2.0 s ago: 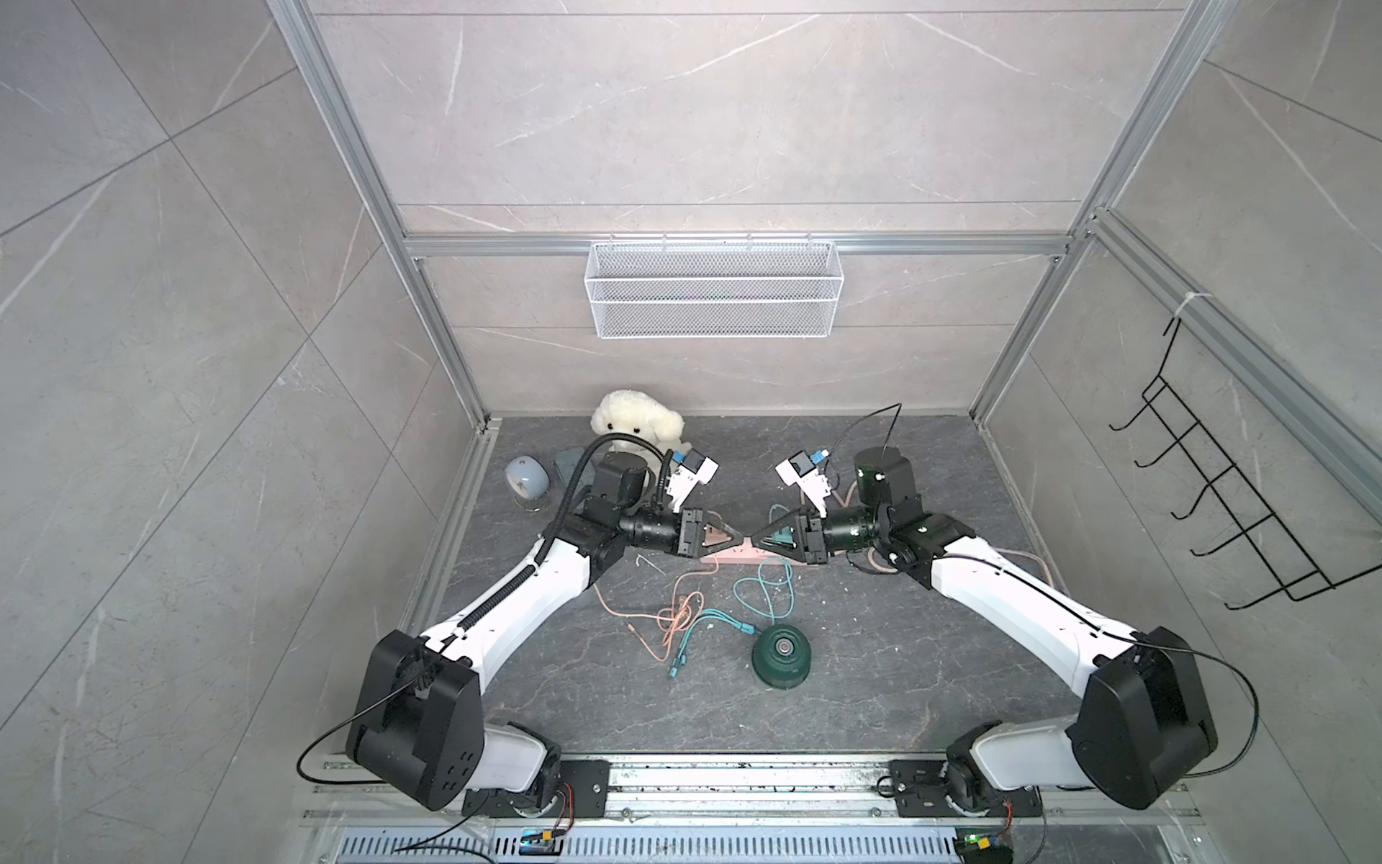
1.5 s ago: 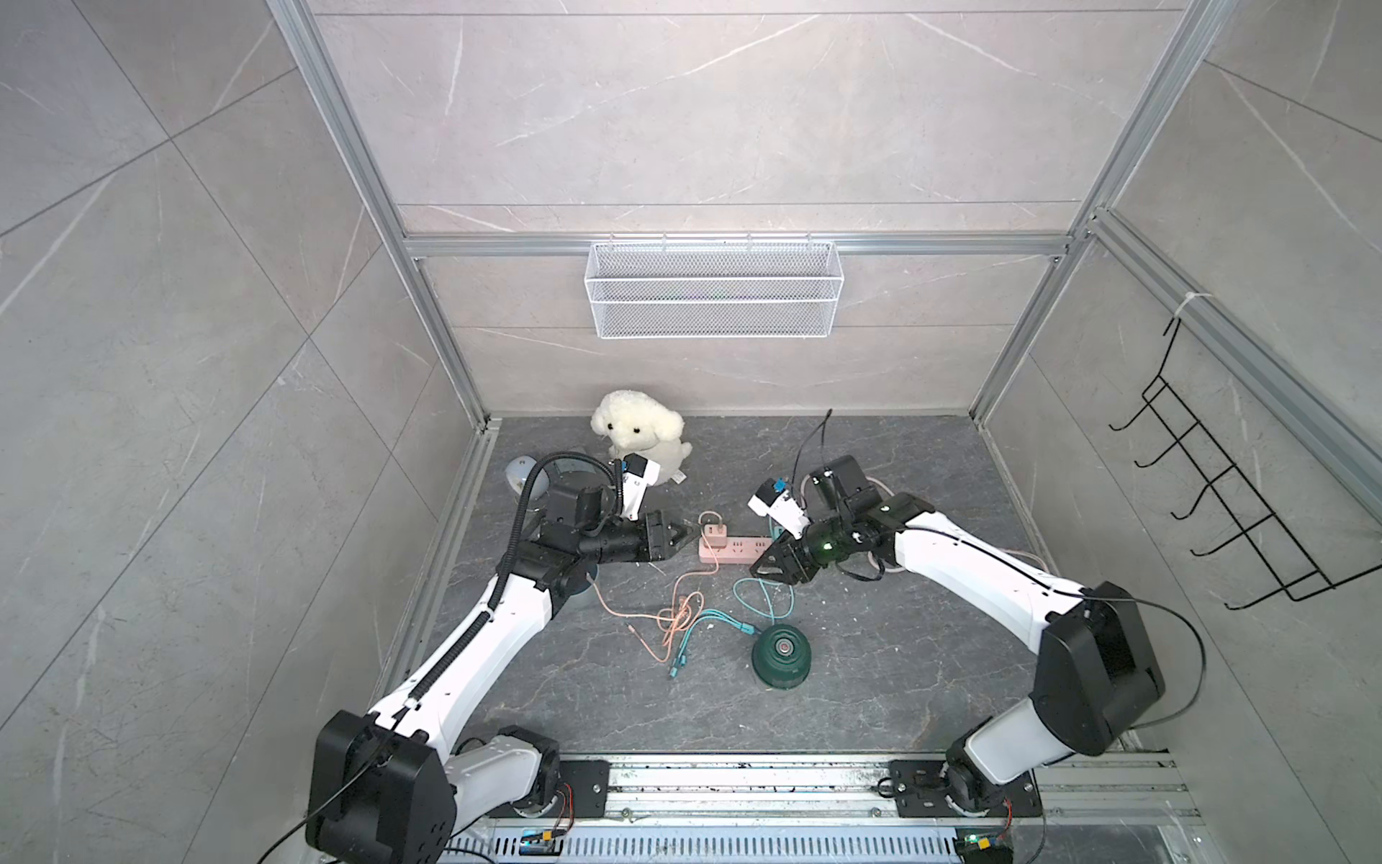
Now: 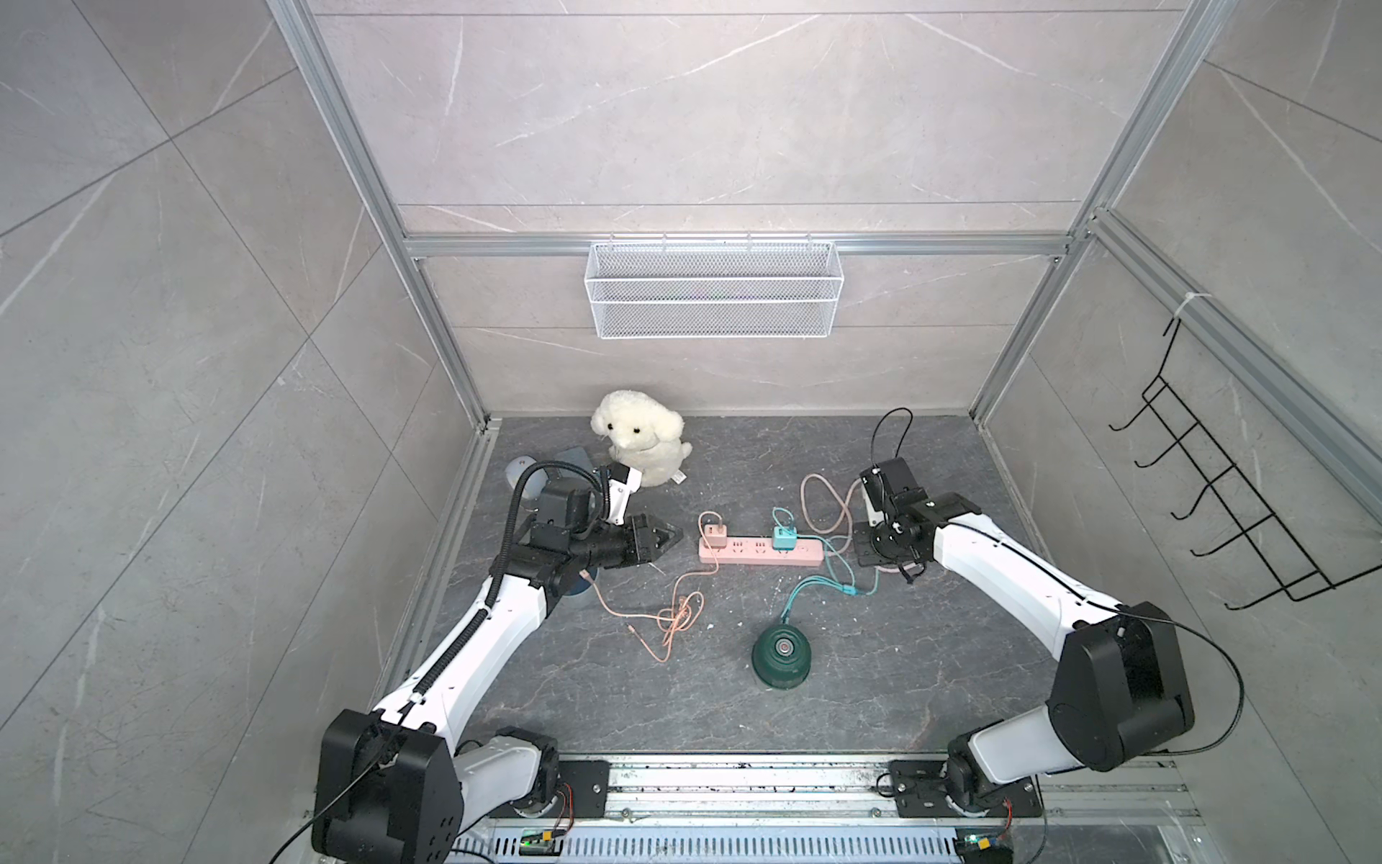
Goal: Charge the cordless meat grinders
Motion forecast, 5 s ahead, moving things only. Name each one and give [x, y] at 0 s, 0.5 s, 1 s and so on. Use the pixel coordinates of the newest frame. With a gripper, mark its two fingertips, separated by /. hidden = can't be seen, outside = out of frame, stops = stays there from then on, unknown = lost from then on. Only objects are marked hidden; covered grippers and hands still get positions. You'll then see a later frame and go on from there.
teal charging cable: [825, 577] [834, 584] [820, 583] [807, 582] [830, 583] [824, 559] [818, 536] [821, 533] [820, 533] [814, 546] [796, 579]
robot's left gripper: [668, 537]/[681, 534] [670, 535]/[682, 532] [671, 530]/[689, 527] [671, 537]/[690, 534] [677, 527]/[695, 525] [729, 540]/[746, 540] [778, 546]/[795, 542] [796, 544]/[807, 542] [801, 546]/[804, 545] [782, 551]/[783, 551] [761, 593]/[762, 594]
robot's right gripper: [871, 548]/[873, 548] [878, 562]/[905, 560] [811, 603]/[838, 609] [793, 596]/[798, 597] [843, 593]/[844, 593] [833, 570]/[834, 571] [821, 526]/[821, 526] [816, 511]/[817, 512] [815, 505]/[816, 505] [805, 525]/[817, 531] [782, 569]/[790, 558]

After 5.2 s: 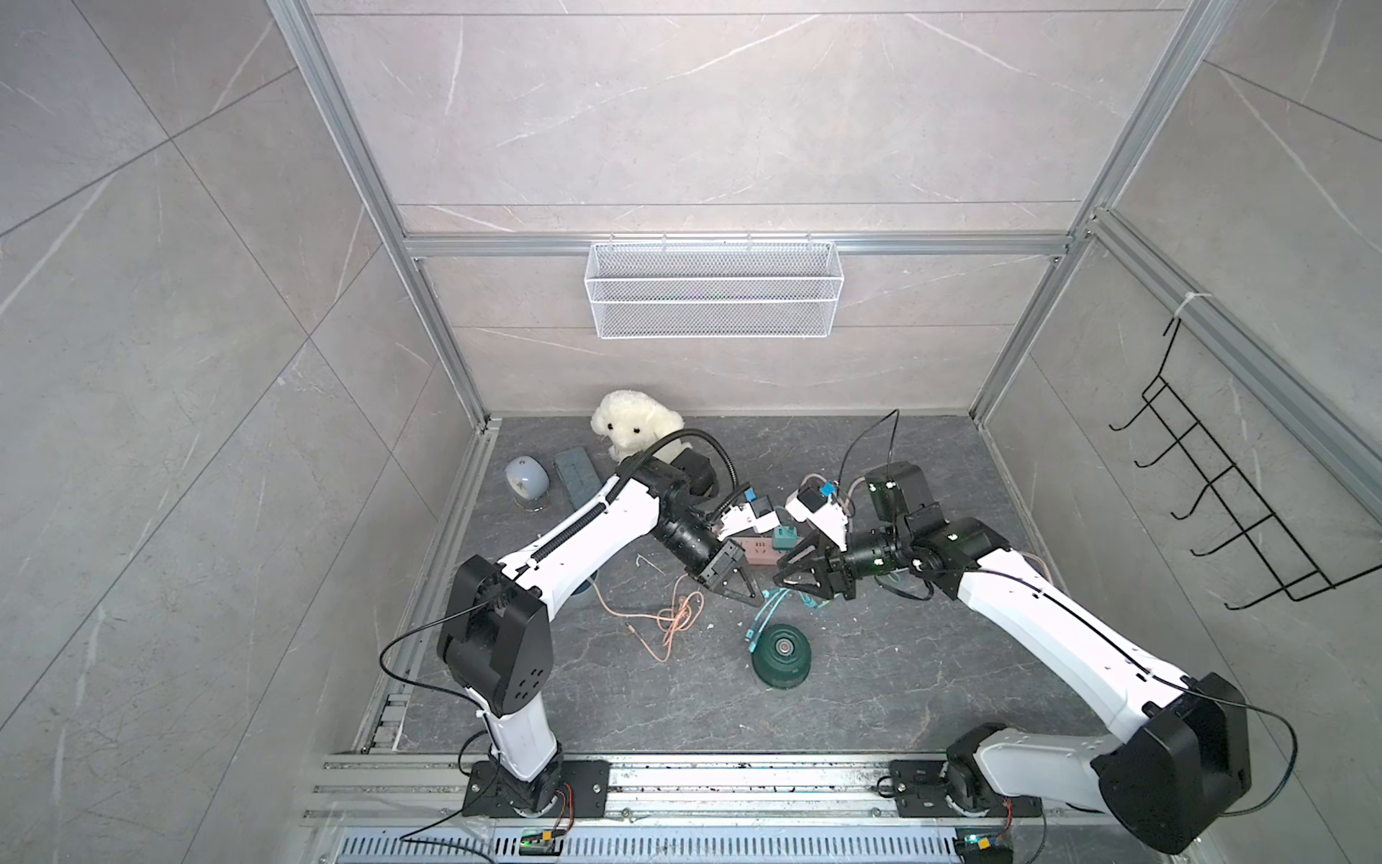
green meat grinder: [782, 657] [782, 657] [782, 657] [782, 657] [782, 657] [759, 658] [738, 658] stops
teal charging cable: [786, 598] [793, 607] [810, 616] [849, 619] [866, 646] [849, 655] [832, 656] [825, 653] stops
robot's left gripper: [759, 602]/[760, 602] [758, 603]/[759, 604] [748, 590]/[756, 597] [719, 557]/[739, 566] [718, 569]/[739, 577] [730, 635]/[755, 653] [708, 614]/[739, 644] [722, 622]/[726, 675] [741, 630]/[732, 687] [742, 630]/[731, 688] [746, 628]/[741, 677]
robot's right gripper: [775, 581]/[778, 566] [765, 605]/[765, 596] [772, 592]/[773, 591] [835, 592]/[837, 591] [855, 637]/[857, 637] [794, 667]/[796, 667] [758, 642]/[760, 642] [770, 627]/[772, 627] stops

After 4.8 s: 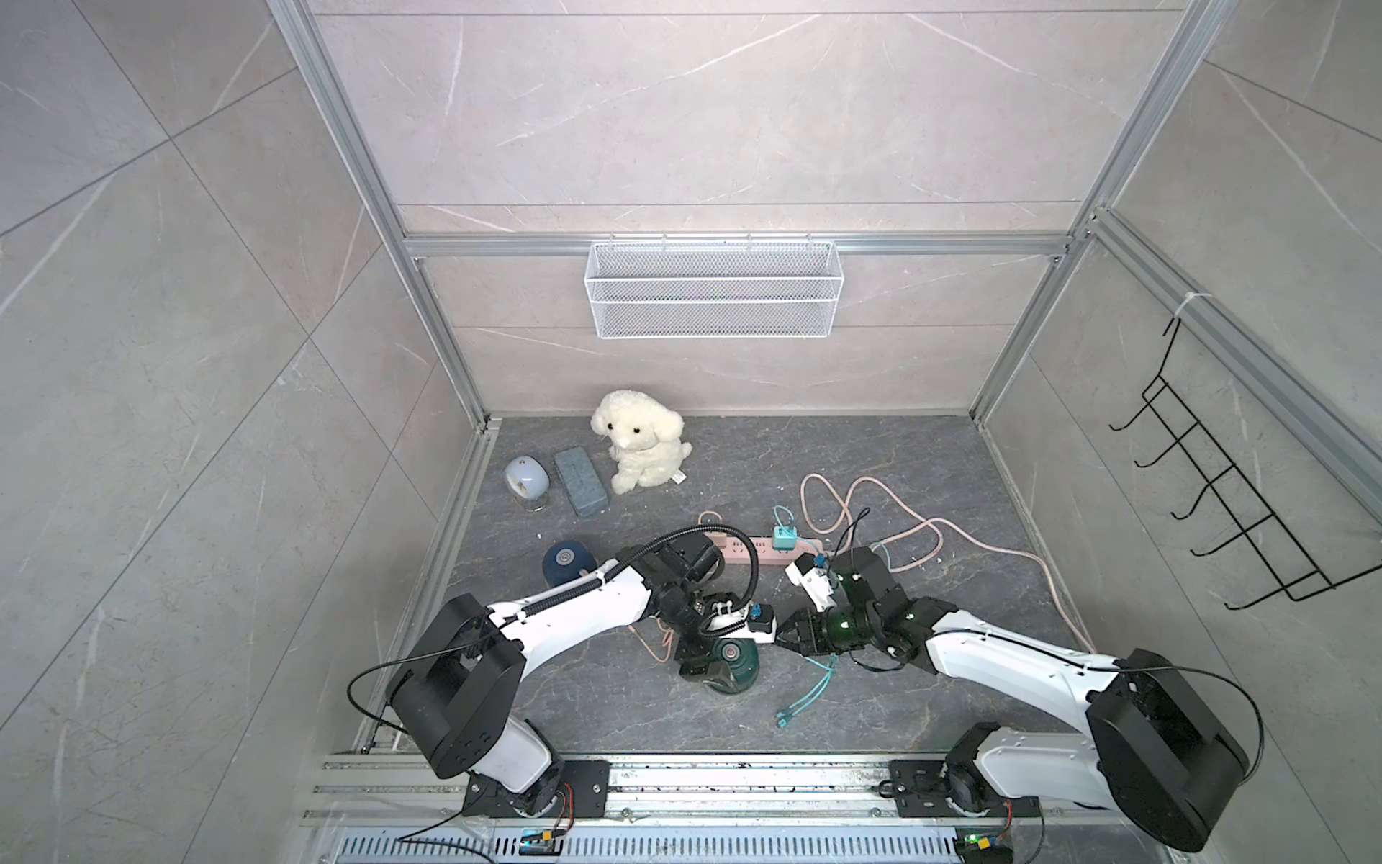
green meat grinder: [730, 663] [732, 639] [720, 629] [717, 622] [717, 620] [718, 624] [719, 631] stops
robot's left gripper: [744, 639]/[734, 688] [740, 611]/[742, 660] [713, 593]/[720, 640] [722, 594]/[725, 643] [723, 592]/[726, 641] [724, 594]/[726, 643] [725, 602]/[726, 653] stops
robot's right gripper: [772, 639]/[774, 639] [771, 638]/[772, 638] [762, 634]/[762, 634] [750, 626]/[750, 626] [748, 629]/[748, 629] [747, 630]/[747, 630] [748, 641]/[748, 641] stops

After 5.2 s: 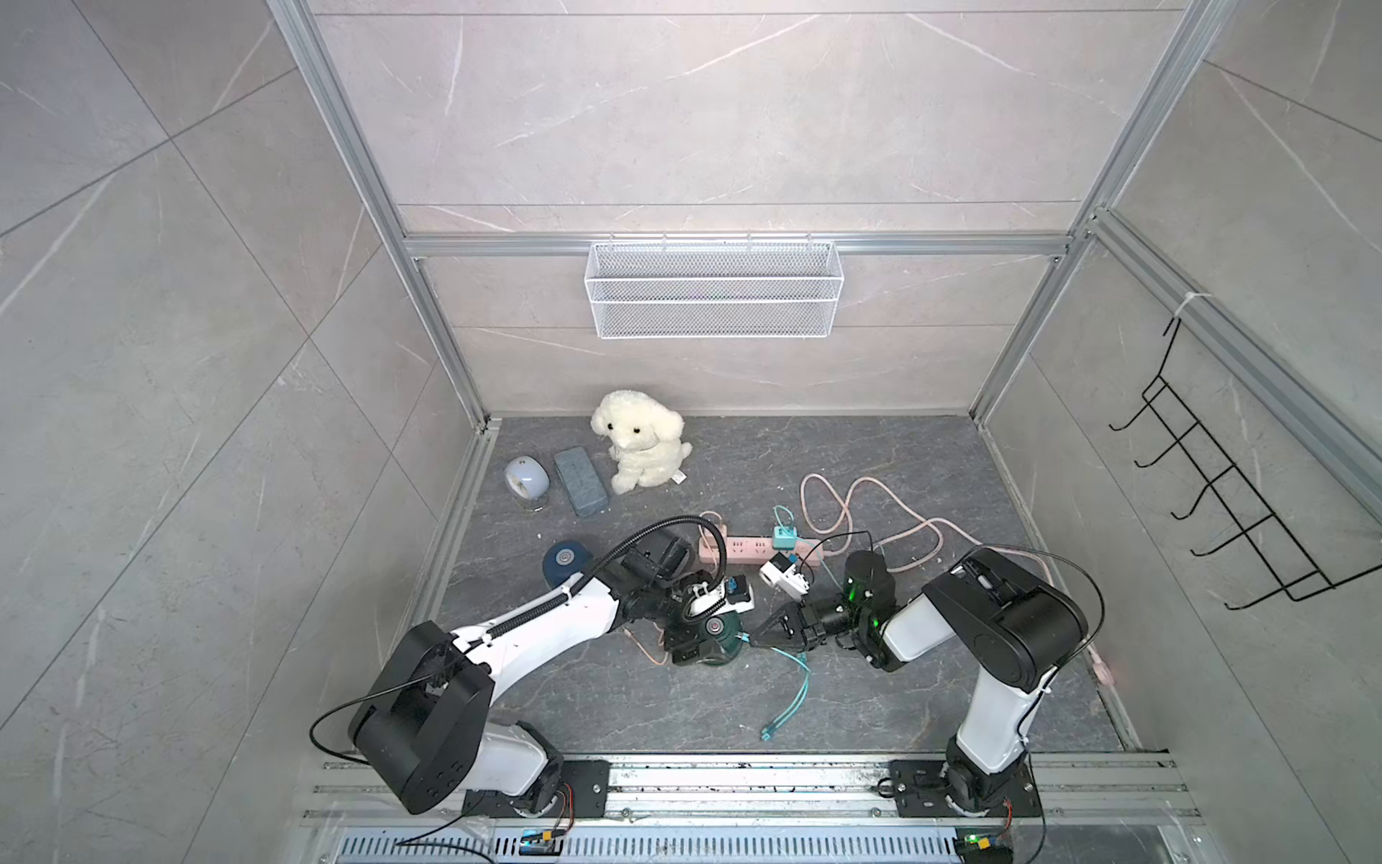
robot's right gripper: [750, 641]/[750, 642] [751, 640]/[751, 641] [748, 638]/[748, 639] [742, 635]/[742, 636] [743, 636]/[743, 637] [740, 635]/[740, 635] [736, 634]/[737, 635] [736, 634]/[736, 634] [733, 635]/[733, 636] [737, 625]/[741, 629] [779, 587]/[790, 588]

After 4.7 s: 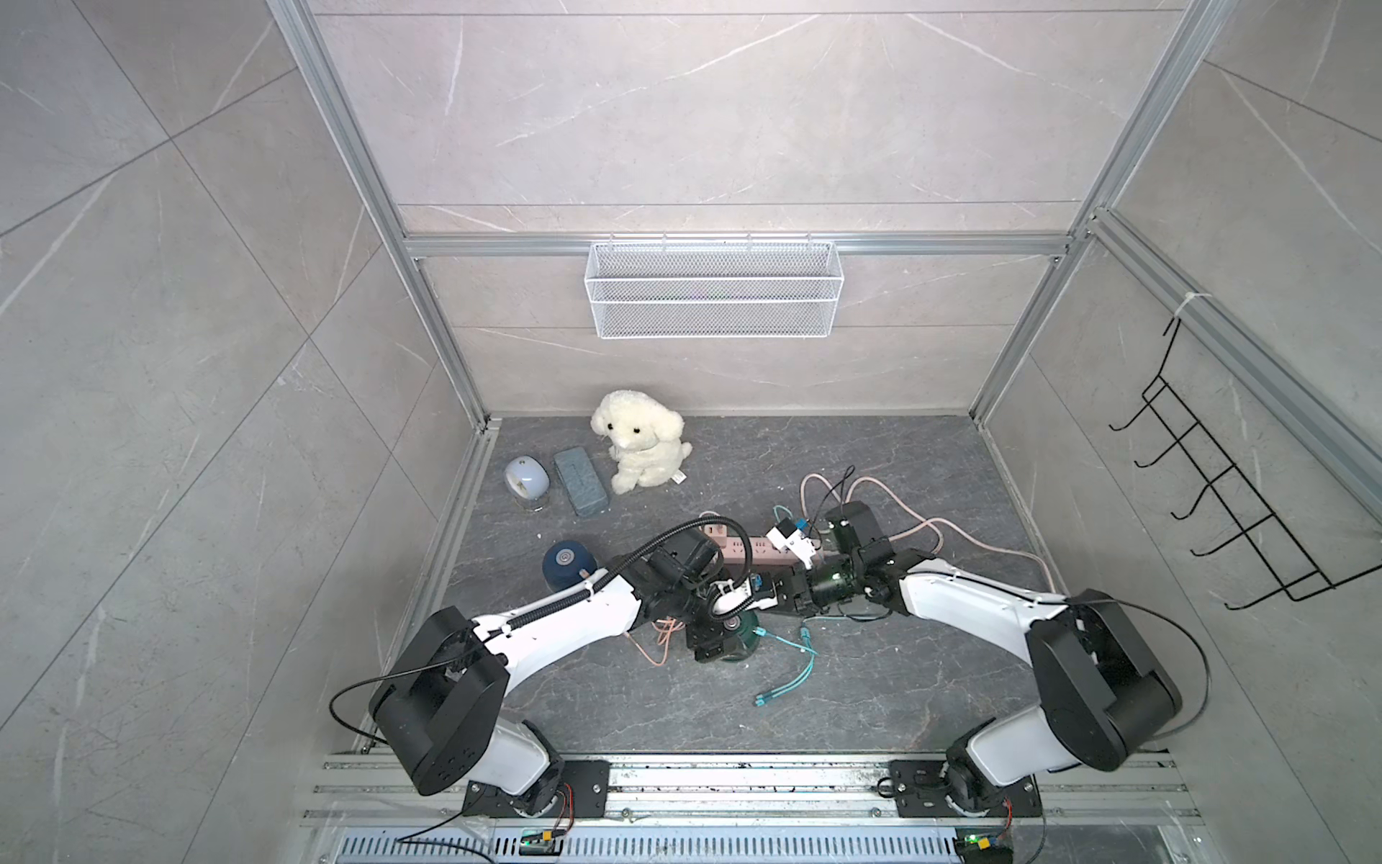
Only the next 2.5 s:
blue meat grinder: [568, 568] [568, 568] [570, 570] [575, 569] [592, 565] [616, 560]
robot's left gripper: [739, 603]/[745, 652] [726, 563]/[745, 619] [510, 495]/[574, 496] [468, 572]/[521, 550] [502, 555]/[551, 538] [525, 553]/[577, 545]
robot's right gripper: [750, 605]/[756, 608] [797, 579]/[815, 577] [845, 539]/[896, 538] [885, 528]/[938, 538] [888, 535]/[940, 547] [893, 543]/[945, 553]

